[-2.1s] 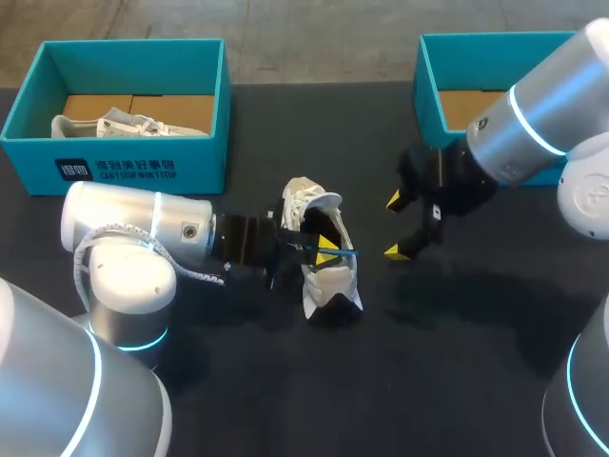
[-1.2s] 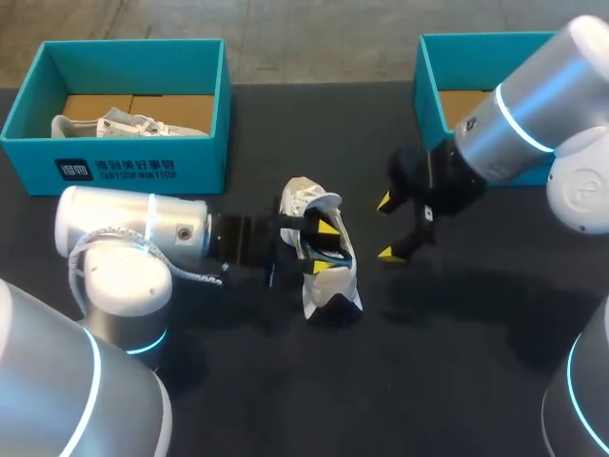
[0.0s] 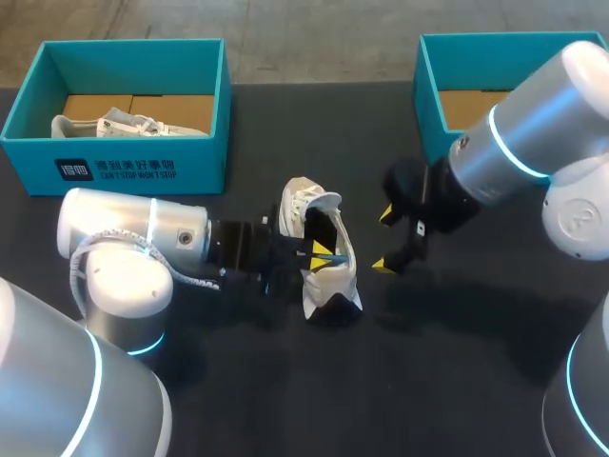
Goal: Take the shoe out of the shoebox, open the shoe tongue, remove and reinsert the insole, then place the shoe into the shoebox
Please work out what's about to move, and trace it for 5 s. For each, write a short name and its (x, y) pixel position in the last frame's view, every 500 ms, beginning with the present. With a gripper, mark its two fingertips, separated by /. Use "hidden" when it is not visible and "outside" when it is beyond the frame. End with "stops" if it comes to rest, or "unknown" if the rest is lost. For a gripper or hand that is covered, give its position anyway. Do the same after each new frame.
robot's left gripper: (329, 257)/(329, 259) (332, 247)/(330, 260) (334, 218)/(328, 269) (327, 216)/(322, 259) (320, 224)/(316, 247) (318, 239)/(316, 246) (307, 256)/(306, 256) (306, 258)/(305, 258) (307, 256)/(306, 257) (296, 259)/(296, 260) (297, 251)/(296, 252)
robot's right gripper: (379, 268)/(385, 226) (384, 278)/(393, 237) (385, 276)/(394, 235) (385, 277)/(395, 236) (385, 279)/(395, 238) (384, 281)/(394, 240) (384, 280)/(394, 239) (385, 280)/(396, 238) (386, 280)/(396, 239) (389, 271)/(400, 229) (417, 247)/(427, 204)

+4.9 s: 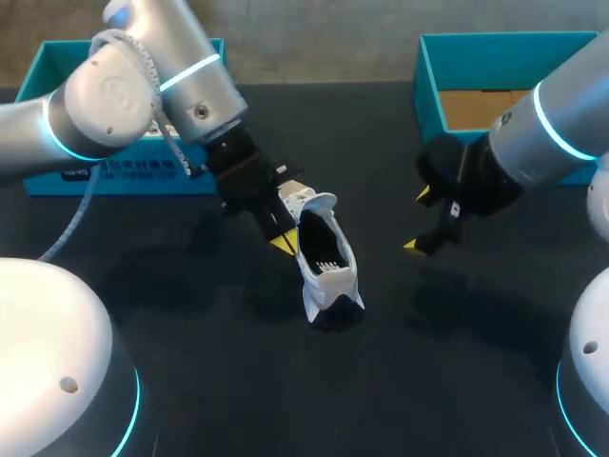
robot's left gripper: (293, 252)/(292, 252) (311, 251)/(310, 251) (312, 254)/(312, 254) (316, 253)/(315, 253) (321, 265)/(321, 266) (328, 268)/(327, 268) (336, 281)/(336, 281) (339, 274)/(339, 274) (337, 292)/(336, 292) (331, 273)/(331, 273) (323, 240)/(322, 241)
robot's right gripper: (409, 249)/(421, 207) (446, 228)/(455, 184) (475, 209)/(483, 162) (480, 207)/(488, 159) stops

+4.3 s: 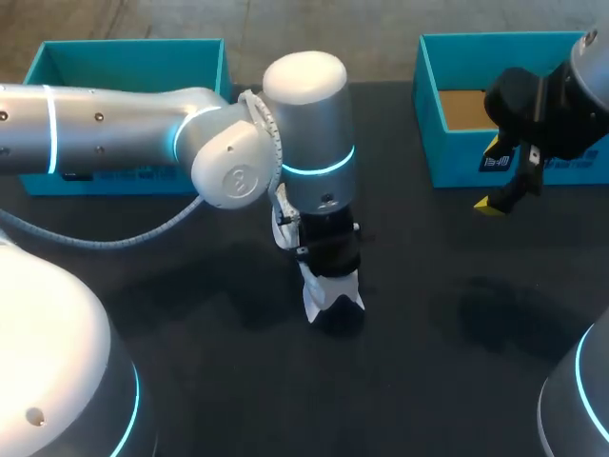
robot's left gripper: (334, 287)/(334, 287) (327, 247)/(326, 247) (314, 235)/(309, 237) (332, 234)/(292, 246) (336, 226)/(290, 240) (335, 209)/(288, 223) (323, 189)/(283, 202) (316, 202)/(300, 207) (318, 215)/(300, 220) (322, 231)/(304, 237) (317, 225)/(301, 236)

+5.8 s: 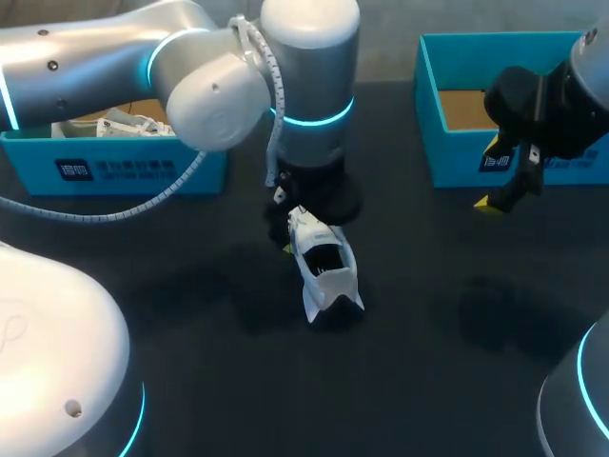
white and beige sneaker: (319, 253) (319, 253) (319, 253) (319, 253) (319, 253) (319, 253) (314, 252) (300, 238) (298, 210) (286, 181) (263, 158)
black and blue insole: (321, 256) (321, 256) (321, 256) (321, 256) (321, 256) (321, 256) (316, 255) (302, 241) (300, 214) (298, 194) hidden
robot's left gripper: (325, 218)/(287, 248) (314, 214)/(297, 255) (305, 230)/(315, 273) (318, 256)/(336, 299) (323, 272)/(342, 314) (329, 281)/(345, 322) (331, 295)/(340, 315) (327, 295)/(331, 302) (330, 268)/(333, 275) (325, 235)/(327, 242) (320, 212)/(322, 219)

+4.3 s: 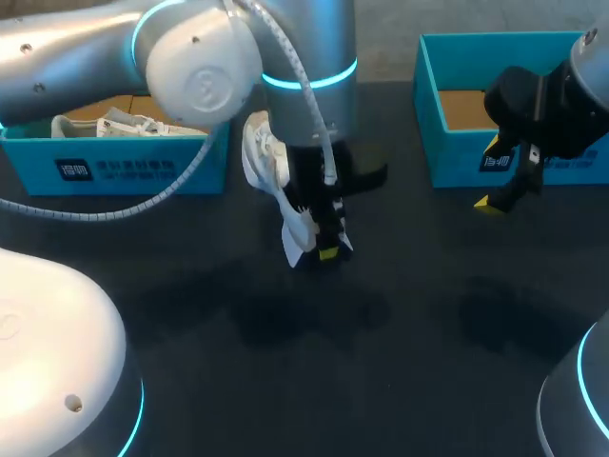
white and beige sneaker: (296, 190) (272, 167) (248, 143) (225, 120) (164, 108) (99, 95) (53, 84) (39, 72) (48, 51) (52, 41) (52, 41)
robot's left gripper: (324, 248)/(327, 256) (323, 221)/(325, 229) (297, 199)/(299, 206) (231, 168)/(231, 174) (168, 150)/(167, 155) (103, 134)/(103, 139) (66, 122)/(67, 126) (50, 103)/(51, 107) (58, 81)/(59, 85) (59, 74)/(60, 78) (59, 74)/(60, 78)

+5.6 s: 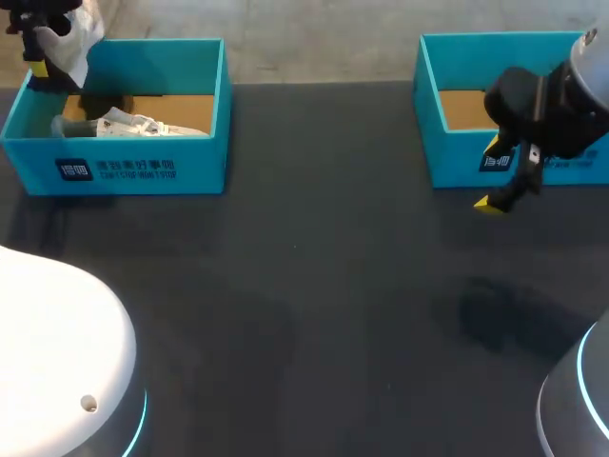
white and beige sneaker: (66, 33) (72, 36) (79, 39) (82, 40) (80, 38) (79, 40) (82, 45) (83, 46) (92, 55) (105, 61) (115, 68)
robot's left gripper: (44, 70)/(41, 74) (27, 62)/(20, 65) (9, 60)/outside (3, 51)/outside (1, 47)/outside outside (5, 48)/outside (6, 46)/outside (21, 55)/(13, 53) (35, 59)/(27, 58) (47, 66)/(39, 65)

